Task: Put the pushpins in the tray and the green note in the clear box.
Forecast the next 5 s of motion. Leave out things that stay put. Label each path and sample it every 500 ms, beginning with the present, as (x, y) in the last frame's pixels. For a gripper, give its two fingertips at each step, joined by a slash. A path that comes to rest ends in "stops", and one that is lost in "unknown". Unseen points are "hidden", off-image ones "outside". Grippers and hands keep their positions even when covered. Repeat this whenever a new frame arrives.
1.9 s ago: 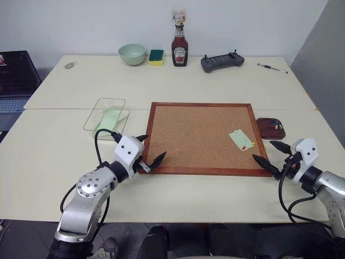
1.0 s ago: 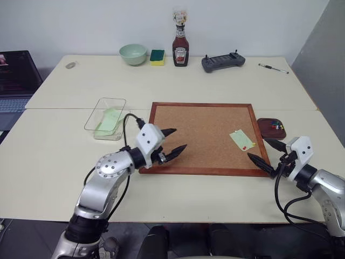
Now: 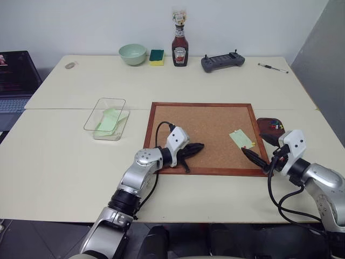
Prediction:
white pushpin: (236, 131) (236, 131) (236, 131) hidden hidden hidden hidden hidden (271, 126) stops
right gripper: (259, 135)/(241, 148) (250, 129)/(235, 139) (242, 125)/(231, 132) (235, 129)/(233, 131) (233, 129)/(233, 131) (234, 125)/(233, 126) (259, 122)/(258, 124) (271, 126)/(271, 127) (277, 123)/(269, 128) (274, 135)/(257, 146) (261, 138)/(251, 146)

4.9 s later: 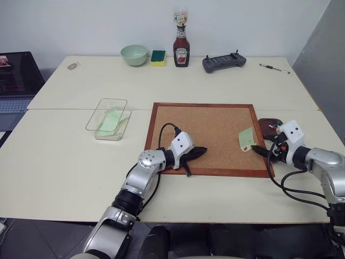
green paper note: (246, 139) (246, 139) (246, 139) (242, 140) (244, 140) (245, 139) (246, 139) (246, 139) (246, 139) (245, 136) (243, 132)
right gripper: (263, 137)/(251, 146) (254, 142)/(252, 145) (254, 141)/(253, 143) (253, 139)/(253, 141) (262, 132)/(261, 134) (271, 125)/(270, 128) (274, 123)/(269, 127) (266, 131)/(255, 140) (254, 140)/(244, 149) (247, 140)/(241, 147) (243, 137)/(239, 141)

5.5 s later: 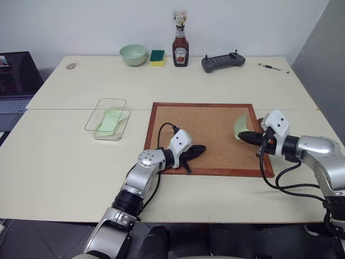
green paper note: (241, 127) (236, 126) (232, 123) (230, 123) (227, 122) (223, 121) (220, 120) (217, 119) (213, 118) (208, 118) (206, 118)
left gripper: (205, 146)/(206, 148) (209, 129)/(218, 141) (216, 116)/(230, 132) (224, 111)/(238, 122) (231, 113)/(238, 119) (231, 116)/(233, 118) (228, 115)/(230, 117) (225, 115)/(226, 117) (220, 113)/(221, 115) (214, 112)/(215, 113) (212, 112)/(213, 113)
right gripper: (238, 134)/(238, 136) (233, 133)/(232, 135) (229, 130)/(228, 132) (227, 130)/(227, 132) (225, 130)/(225, 132) (224, 128)/(224, 129) (224, 124)/(223, 125) (224, 120)/(223, 121) (239, 115)/(238, 116) (255, 117)/(254, 118) (265, 125)/(263, 128)

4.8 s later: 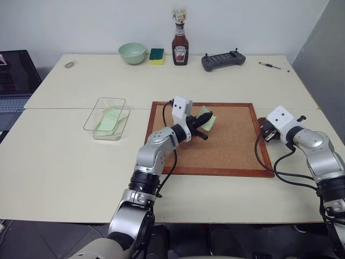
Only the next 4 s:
green paper note: (206, 118) (206, 118) (203, 114) (182, 107) (116, 109) (103, 118) (104, 118) stops
left gripper: (212, 112)/(213, 113) (212, 112)/(213, 113) (209, 108)/(210, 109) (187, 99)/(188, 101) (118, 100)/(119, 102) (97, 106)/(100, 107) (118, 114)/(126, 119) (139, 121)/(152, 131) (157, 128)/(174, 142)
right gripper: (263, 125)/(262, 127) (269, 123)/(263, 129) (268, 115)/(255, 127) (243, 102)/(229, 121) (192, 101)/(183, 125) (181, 107)/(175, 132) (201, 112)/(191, 134) (220, 118)/(207, 136) (237, 122)/(220, 137)

